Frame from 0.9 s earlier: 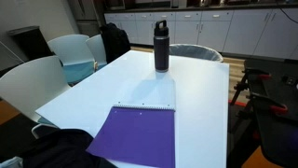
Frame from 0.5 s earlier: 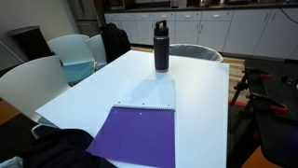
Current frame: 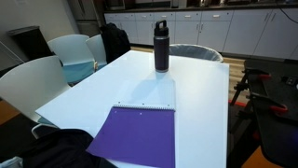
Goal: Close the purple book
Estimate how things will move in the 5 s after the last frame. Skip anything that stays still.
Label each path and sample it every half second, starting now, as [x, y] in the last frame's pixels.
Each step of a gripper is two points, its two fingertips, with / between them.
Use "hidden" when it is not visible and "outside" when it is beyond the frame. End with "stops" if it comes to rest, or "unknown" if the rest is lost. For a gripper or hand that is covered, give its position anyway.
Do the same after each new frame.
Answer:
gripper: outside outside outside [180, 12]/[174, 18] [153, 72]/[137, 100] [116, 119]/[96, 158] [107, 126]/[91, 161] [103, 135]/outside [108, 138]/outside [109, 139]/[100, 166] [106, 147]/[103, 157]

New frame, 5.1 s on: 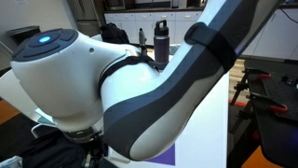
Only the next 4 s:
purple spiral notebook: [141, 119] [137, 120] [137, 113] [137, 105] [137, 97] [141, 93] [143, 91] [144, 94] [144, 95]
gripper: [105, 150]/[104, 155] [92, 149]/[92, 149] [91, 110]/[91, 110] [112, 85]/[111, 85] [121, 75]/[121, 76] [124, 64]/[124, 65] [128, 56]/[127, 58] [130, 47]/[127, 57] [141, 30]/[136, 42]

